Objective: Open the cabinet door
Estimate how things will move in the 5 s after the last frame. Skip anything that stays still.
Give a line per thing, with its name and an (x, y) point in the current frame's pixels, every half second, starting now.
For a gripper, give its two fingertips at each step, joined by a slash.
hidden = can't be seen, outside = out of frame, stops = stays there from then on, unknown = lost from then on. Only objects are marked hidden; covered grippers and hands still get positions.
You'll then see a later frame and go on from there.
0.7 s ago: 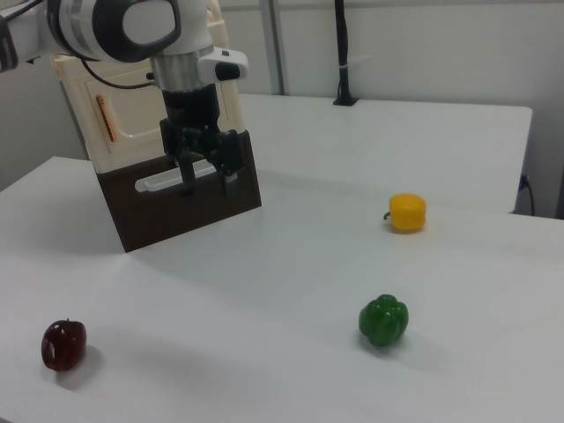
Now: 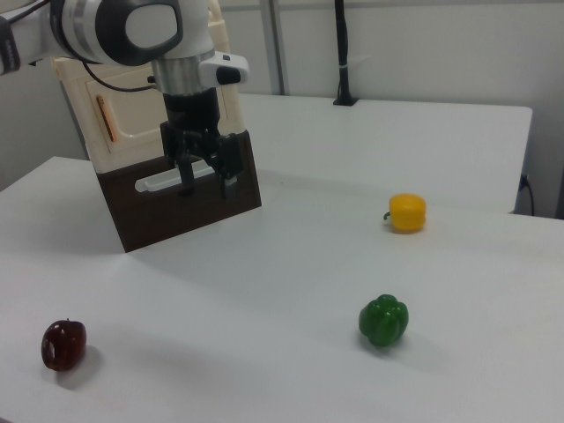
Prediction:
gripper: (229, 197)/(191, 185) (228, 198)/(191, 185) (231, 207)/(189, 198) (212, 169)/(163, 167) (172, 134)/(138, 139) (152, 131)/(125, 136) (119, 127)/(93, 133) (114, 121)/(104, 124) (111, 122)/(104, 124) (111, 123)/(104, 125) (118, 132)/(111, 134)

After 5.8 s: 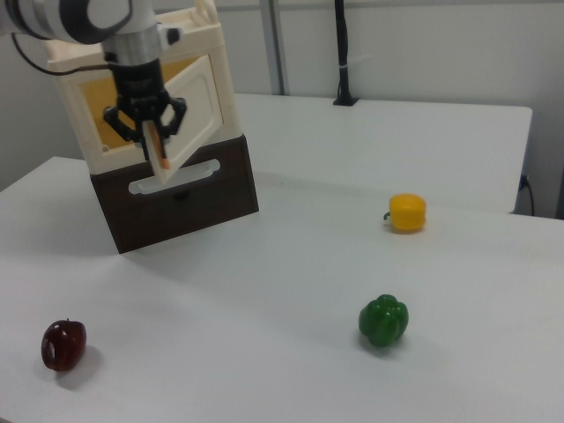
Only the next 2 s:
cream cabinet door with orange handle: (184, 117) (202, 119) (207, 118) (211, 118) (215, 117)
gripper: (163, 157)/(149, 159) (218, 167)/(182, 170) (245, 185)/(196, 179) (224, 198)/(187, 182) (211, 203)/(177, 187)

